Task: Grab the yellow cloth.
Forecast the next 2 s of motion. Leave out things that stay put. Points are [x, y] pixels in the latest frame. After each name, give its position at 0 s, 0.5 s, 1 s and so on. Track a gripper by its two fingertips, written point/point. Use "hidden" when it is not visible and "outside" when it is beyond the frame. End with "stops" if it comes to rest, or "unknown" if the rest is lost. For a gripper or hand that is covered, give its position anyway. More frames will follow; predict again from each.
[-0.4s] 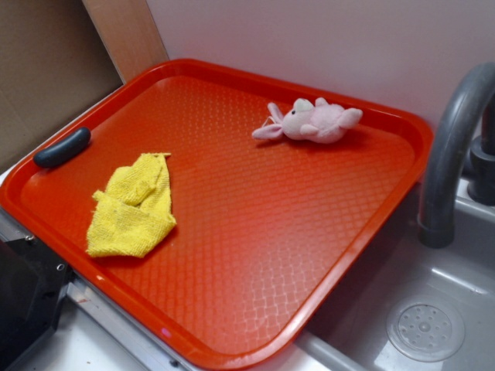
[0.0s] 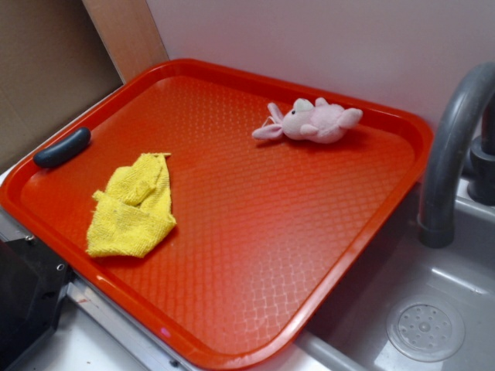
black robot gripper: outside [89, 132]/[136, 140] [100, 206]/[140, 228] [107, 217]/[141, 245] [120, 219]/[141, 242]

